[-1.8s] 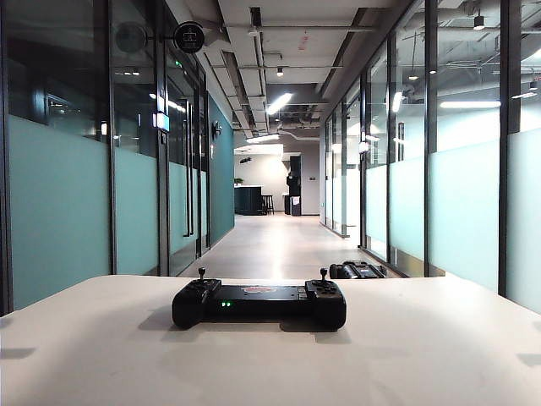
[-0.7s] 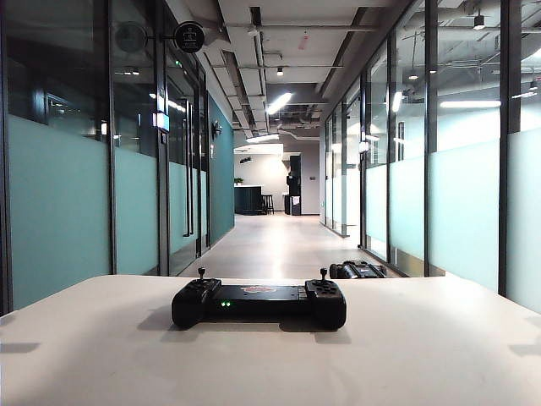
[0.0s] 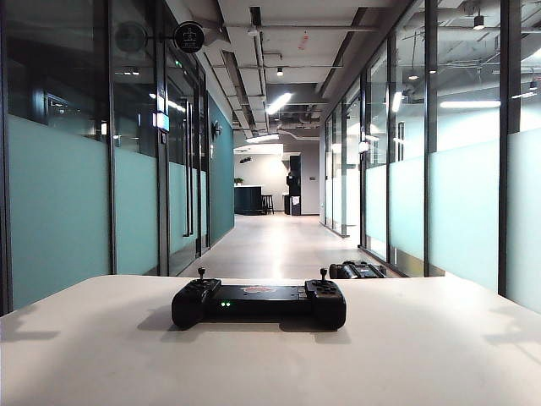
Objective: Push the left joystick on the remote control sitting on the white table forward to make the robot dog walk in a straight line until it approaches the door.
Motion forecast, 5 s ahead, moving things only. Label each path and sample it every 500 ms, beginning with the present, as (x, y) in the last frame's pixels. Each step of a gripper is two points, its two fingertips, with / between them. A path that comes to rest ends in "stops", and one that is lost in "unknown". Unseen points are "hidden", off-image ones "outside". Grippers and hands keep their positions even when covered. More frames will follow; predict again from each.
robot's left gripper: outside outside (42, 137)/(42, 137) (99, 171)/(99, 171) (104, 175)/(104, 175) stops
robot's right gripper: outside (517, 65)/(519, 65) (447, 113)/(449, 113) (390, 169)/(391, 170) (350, 219)/(351, 219) (315, 264)/(342, 268) (293, 267)/(342, 271) (286, 280)/(334, 283) (287, 291)/(333, 294) (294, 301)/(340, 303) (288, 301)/(333, 304)

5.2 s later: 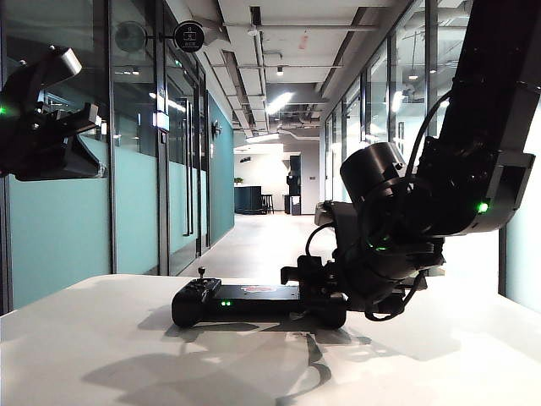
black remote control: (259, 304) (259, 304) (262, 307) (264, 306) (270, 303) (269, 303) (269, 303) (269, 303) (270, 304) (280, 300) (284, 300)
robot's left gripper: (104, 173)/(104, 173) (104, 173)/(104, 173) (104, 173)/(104, 173) (104, 173)/(104, 173) (125, 182)/(125, 182) (146, 191)/(146, 191) (147, 191)/(147, 191) (147, 191)/(147, 191) (147, 191)/(147, 191) (147, 191)/(147, 191) (167, 202)/(167, 202)
robot's right gripper: (292, 306)/(332, 309) (290, 304)/(329, 307) (299, 310)/(327, 312) (302, 306)/(331, 308) (309, 301)/(338, 302) (299, 300)/(336, 302) (301, 308)/(345, 310) (298, 305)/(340, 309) (307, 306)/(332, 307) (324, 299)/(349, 300) (323, 300)/(348, 301)

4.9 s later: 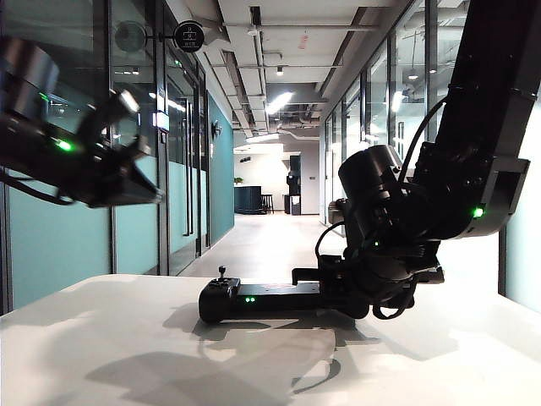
black robot dog: hidden hidden hidden hidden hidden hidden hidden (346, 264) (343, 257) (341, 251) (340, 246)
robot's left gripper: (162, 199)/(162, 199) (203, 233)/(203, 233) (216, 260)/(216, 260) (234, 267)/(234, 267) (235, 274)/(235, 274) stops

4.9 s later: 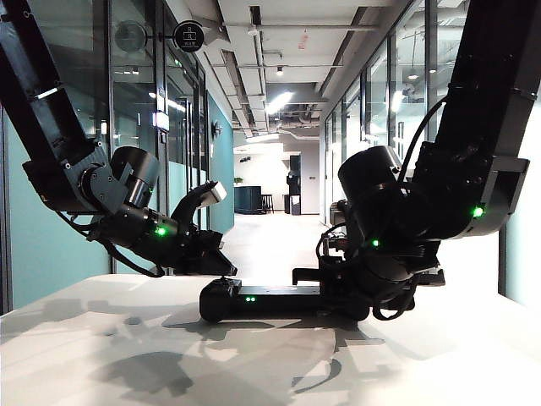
black robot dog: (340, 247) (338, 243) (337, 238) (335, 235) (334, 232) stops
robot's left gripper: (234, 273)/(234, 273) (234, 273)/(234, 273) (234, 273)/(234, 273) (234, 273)/(234, 273) (234, 273)/(234, 273) (235, 273)/(235, 273) (230, 233)/(230, 233) (224, 191)/(224, 191) (219, 124)/(219, 124) (203, 58)/(203, 58) (181, 30)/(181, 30)
robot's right gripper: (323, 302)/(349, 303) (323, 302)/(349, 303) (323, 302)/(349, 303) (323, 302)/(349, 303) (323, 302)/(349, 303) (323, 302)/(349, 303) (323, 302)/(349, 303) (323, 302)/(349, 303) (322, 302)/(351, 303) (319, 296)/(354, 297) (323, 280)/(358, 279)

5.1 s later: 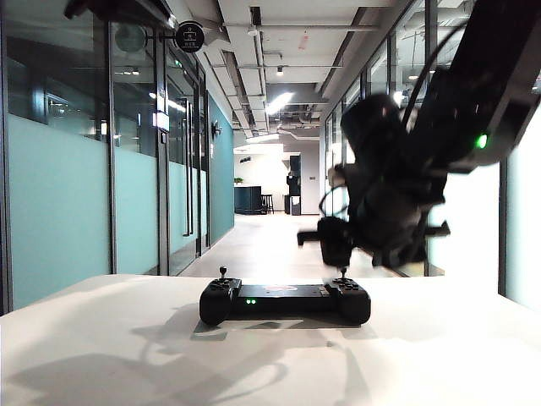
robot's left gripper: (176, 25)/(176, 25) outside outside outside outside outside outside stops
robot's right gripper: (324, 268)/(359, 267) (353, 224)/(353, 224) (363, 180)/(364, 180) (393, 155)/(394, 155) (410, 111)/(411, 111) (408, 108)/(410, 108) (406, 103)/(408, 103) (456, 94)/(457, 95) (538, 109)/(539, 109) outside outside

